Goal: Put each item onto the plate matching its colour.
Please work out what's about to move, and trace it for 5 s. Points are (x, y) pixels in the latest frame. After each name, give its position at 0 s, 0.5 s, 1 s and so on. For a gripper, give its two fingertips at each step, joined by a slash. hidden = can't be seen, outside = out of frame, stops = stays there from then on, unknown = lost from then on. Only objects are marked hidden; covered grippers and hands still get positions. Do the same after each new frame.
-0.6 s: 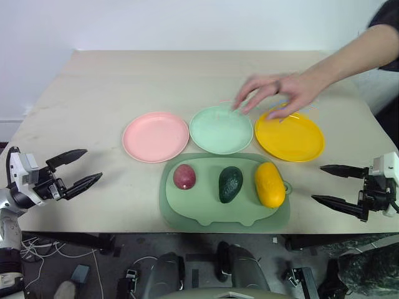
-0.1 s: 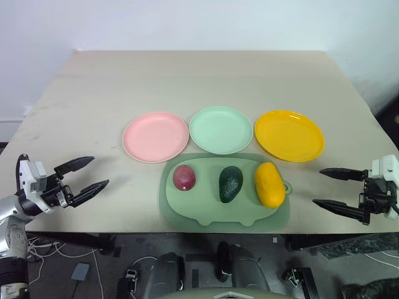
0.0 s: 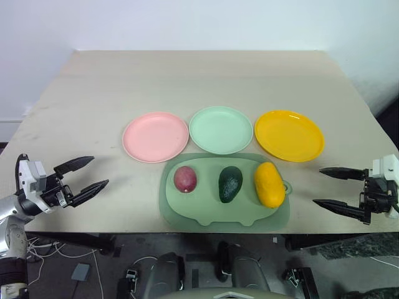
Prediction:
yellow mango: (269, 185) (268, 185) (268, 185) (269, 179) (278, 151) (290, 133) stops
left gripper: (95, 157)/(109, 181) (106, 158)/(119, 182) (117, 160)/(130, 184) (125, 161)/(137, 186) (123, 162)/(136, 186) (126, 161)/(139, 185) (123, 161)/(137, 185) (118, 162)/(131, 186) (117, 164)/(130, 189) (117, 167)/(132, 192) (118, 169)/(134, 194)
right gripper: (319, 171)/(312, 200) (299, 172)/(291, 195) (278, 172)/(270, 191) (264, 168)/(254, 182) (274, 143)/(263, 156) (291, 126)/(277, 136) (307, 133)/(292, 150) (299, 143)/(294, 173) (248, 145)/(259, 178) (227, 163)/(243, 191) (209, 170)/(226, 194)

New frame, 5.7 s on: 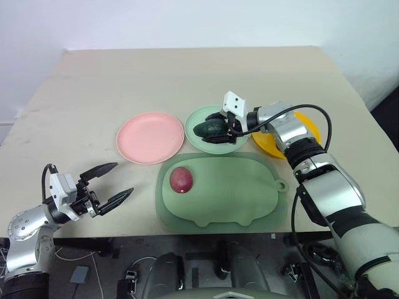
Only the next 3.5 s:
dark green avocado: (211, 129) (218, 132) stops
reddish purple passion fruit: (181, 179) (182, 179) (184, 179) (184, 175) (183, 170) (171, 149) (143, 128) (139, 138)
left gripper: (118, 163)/(134, 188) (128, 161)/(142, 186) (149, 158)/(160, 186) (165, 156)/(175, 182) (179, 154)/(188, 177) (177, 134)/(188, 153) (145, 111)/(163, 126) (119, 119)/(138, 139)
right gripper: (205, 119)/(202, 140) (218, 107)/(213, 130) (265, 146)/(259, 173) (279, 160)/(271, 188) (284, 165)/(273, 193) (286, 168)/(274, 196) (280, 167)/(270, 195) (287, 169)/(277, 196)

